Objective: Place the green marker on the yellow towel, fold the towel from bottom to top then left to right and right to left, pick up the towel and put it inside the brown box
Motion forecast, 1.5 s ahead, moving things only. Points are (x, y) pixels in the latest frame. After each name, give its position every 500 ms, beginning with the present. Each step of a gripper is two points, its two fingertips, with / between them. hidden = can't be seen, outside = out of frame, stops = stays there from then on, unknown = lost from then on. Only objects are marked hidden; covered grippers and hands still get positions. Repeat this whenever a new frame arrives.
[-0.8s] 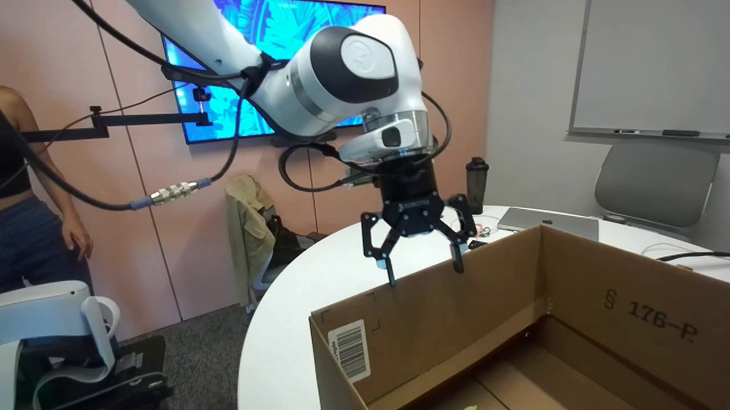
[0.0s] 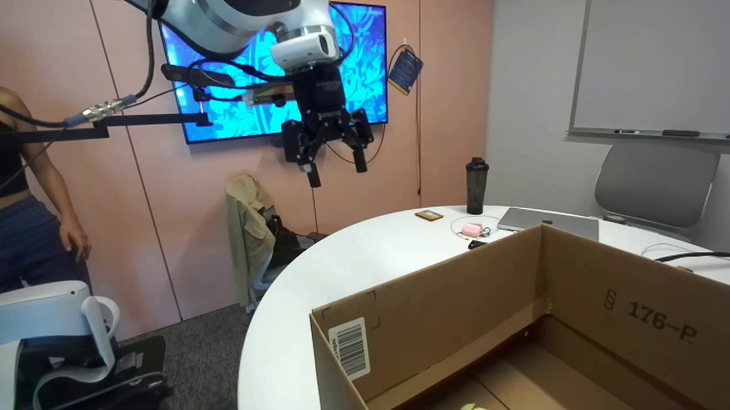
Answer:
gripper: (319, 187)/(362, 173) (270, 147)/(306, 138) (221, 134)/(251, 128) (201, 133)/(228, 128)

